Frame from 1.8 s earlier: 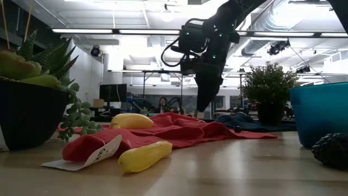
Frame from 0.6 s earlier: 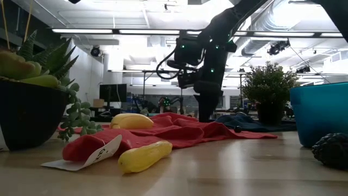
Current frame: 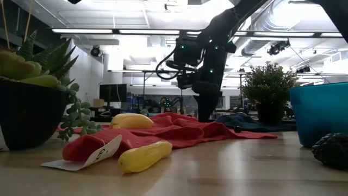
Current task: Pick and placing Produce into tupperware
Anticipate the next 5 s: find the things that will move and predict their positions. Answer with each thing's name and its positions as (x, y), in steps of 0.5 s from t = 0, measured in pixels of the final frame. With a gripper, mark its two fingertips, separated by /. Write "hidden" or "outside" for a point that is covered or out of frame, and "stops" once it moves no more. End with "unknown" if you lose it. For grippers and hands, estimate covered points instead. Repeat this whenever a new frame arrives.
small red berry: hidden hidden (206, 104) (219, 77) (231, 52) hidden hidden hidden hidden hidden hidden
robot's right gripper: (201, 126)/(202, 125) (201, 125)/(201, 125) (204, 106)/(204, 106) (219, 79)/(220, 80) (232, 48)/(233, 51) (251, 5)/(252, 10) outside outside outside outside outside

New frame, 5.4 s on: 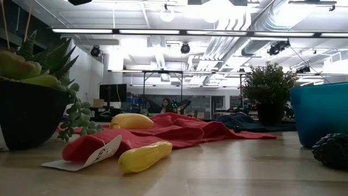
robot's right gripper: outside outside outside outside outside outside (314, 36)/(305, 47) (242, 42)/(245, 51) (232, 53)/(239, 61) (235, 100)/(243, 104) (233, 116)/(242, 118)

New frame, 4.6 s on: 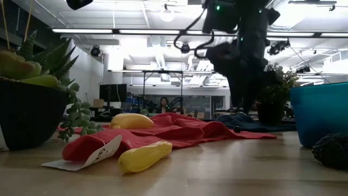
small dark berry: (238, 130) (238, 130) (238, 130) (238, 130) (238, 130) (238, 130) (240, 130) (239, 130) (218, 100) (219, 77) (228, 54)
robot's right gripper: (236, 107)/(245, 110) (232, 116)/(242, 118) (229, 121)/(238, 123) (232, 123)/(240, 124) (233, 123)/(239, 124) (233, 130)/(240, 131) (238, 131)/(242, 131) (237, 130)/(240, 130) (214, 101)/(217, 102) (216, 79)/(218, 80) (228, 55)/(228, 56)

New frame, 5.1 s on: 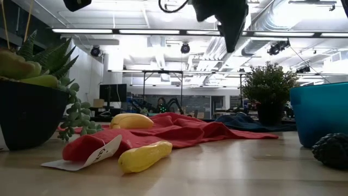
robot's right gripper: (231, 50)/(231, 52) (262, 31)/(260, 34) (301, 5)/(296, 8) outside outside outside outside outside outside outside outside

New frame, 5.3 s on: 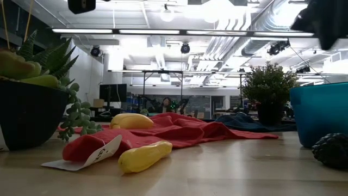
yellow toy banana bunch: (132, 121) (132, 121) (132, 121) (132, 121) (132, 121) (132, 121) (132, 121) (133, 122) (134, 122) (132, 122) (142, 112)
robot's left gripper: outside (116, 17)/(119, 8) (121, 48)/(126, 42) (126, 53)/(131, 50) (124, 75)/(135, 73) (125, 99)/(138, 98) (127, 111)/(139, 113) (130, 114)/(142, 116) (132, 115)/(141, 116) (130, 116)/(136, 117) (140, 105)/(147, 104)
robot's right gripper: (341, 38)/(327, 48) (285, 22)/(282, 27) (270, 17)/(269, 22) (272, 18)/(270, 22) (277, 17)/(274, 21) (282, 13)/(278, 17) (281, 13)/(277, 17) (281, 13)/(277, 17) (280, 13)/(276, 17) stops

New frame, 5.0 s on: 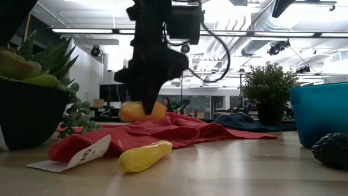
yellow toy banana bunch: (142, 112) (170, 77) (198, 34) hidden hidden hidden hidden hidden hidden hidden hidden
robot's left gripper: (140, 105)/(147, 104) (166, 74)/(173, 70) (193, 34)/(201, 27) outside outside outside outside outside outside outside outside
robot's right gripper: (278, 13)/(275, 17) (288, 5)/(287, 8) (302, 9)/(302, 16) outside/(287, 3) (282, 13)/(283, 26) outside outside outside outside outside outside

